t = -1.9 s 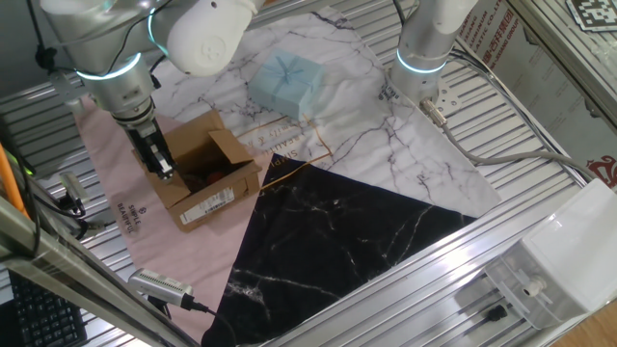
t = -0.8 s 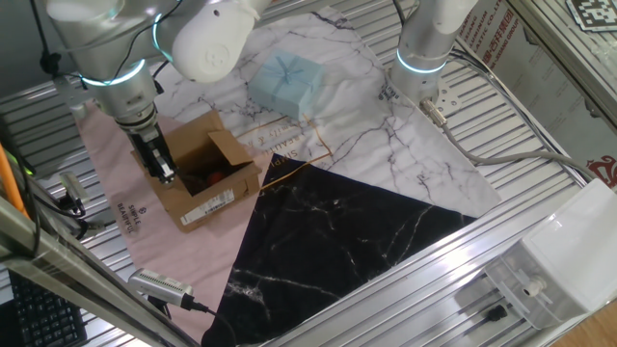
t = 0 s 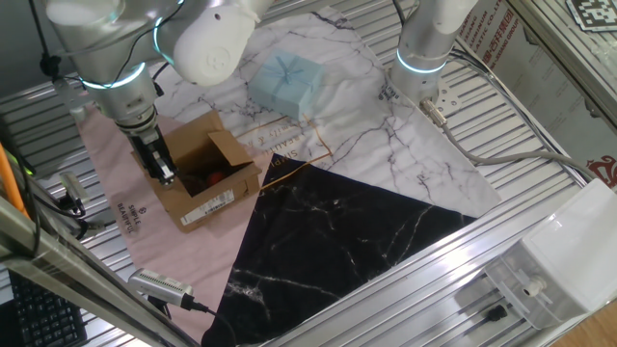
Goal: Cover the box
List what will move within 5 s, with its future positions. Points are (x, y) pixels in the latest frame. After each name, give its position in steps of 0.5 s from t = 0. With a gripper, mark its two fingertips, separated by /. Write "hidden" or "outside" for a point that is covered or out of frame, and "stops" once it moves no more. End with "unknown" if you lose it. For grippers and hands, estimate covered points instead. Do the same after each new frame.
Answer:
gripper: (168, 186)/(168, 186) (171, 178)/(171, 178) (173, 169)/(173, 169) (181, 154)/(181, 154) (185, 151)/(185, 151) (187, 149)/(187, 149) stops

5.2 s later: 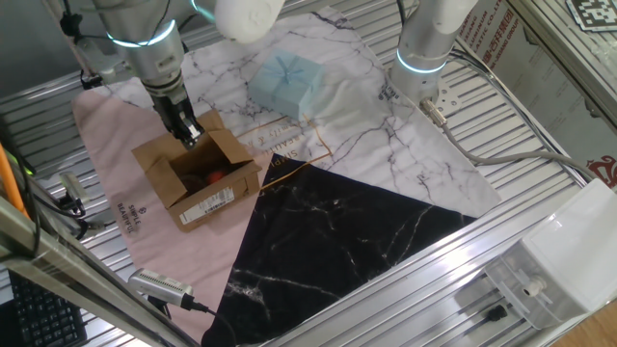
gripper: (189, 146)/(189, 146) (190, 148)/(190, 148) (194, 162)/(194, 162) (203, 167)/(203, 167) (208, 182)/(208, 182) (213, 197)/(213, 197) (217, 204)/(217, 204) (224, 202)/(224, 202) stops

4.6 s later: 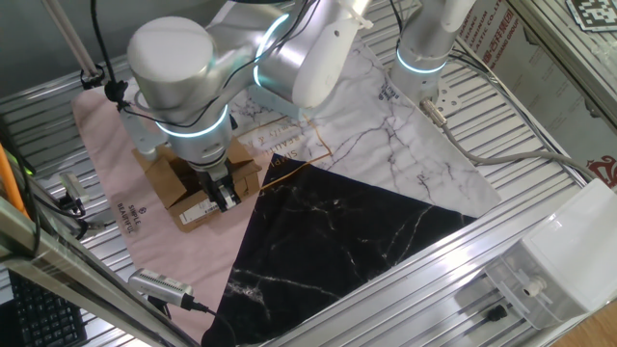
gripper: (223, 203)/(223, 203) (224, 203)/(224, 203) (223, 205)/(223, 205) (221, 205)/(221, 205) (221, 205)/(221, 205) (221, 204)/(221, 204) (220, 203)/(220, 203) (218, 203)/(218, 203) (217, 198)/(217, 198) (216, 194)/(216, 194) (216, 192)/(216, 192)

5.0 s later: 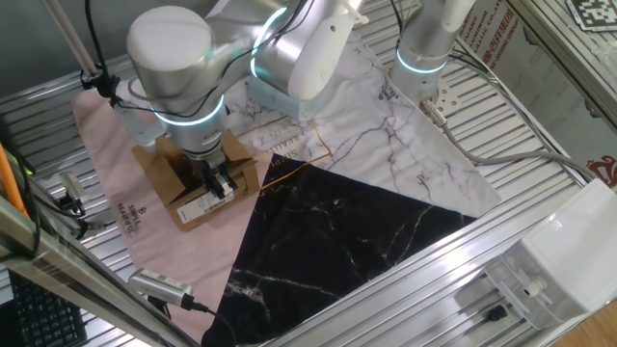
gripper: (216, 192)/(216, 192) (217, 192)/(217, 192) (227, 192)/(227, 192) (228, 185)/(228, 185) (226, 168)/(226, 168) (223, 158)/(223, 158) (225, 155)/(225, 155) (227, 155)/(227, 155) (225, 159)/(225, 159) (225, 165)/(225, 165) (226, 167)/(226, 167)

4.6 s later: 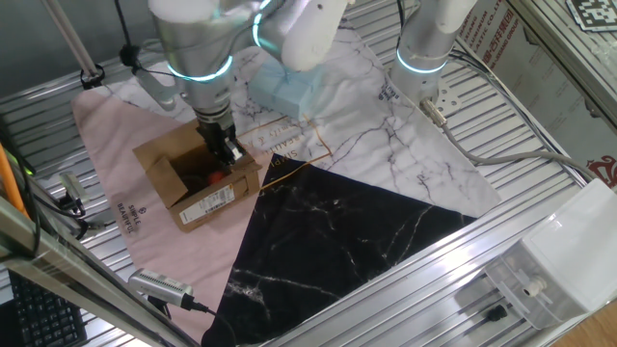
gripper: (226, 165)/(226, 165) (226, 167)/(226, 167) (226, 166)/(226, 166) (219, 164)/(219, 164) (213, 165)/(213, 165) (195, 171)/(195, 171) (179, 185)/(179, 185) (174, 188)/(174, 188) stops

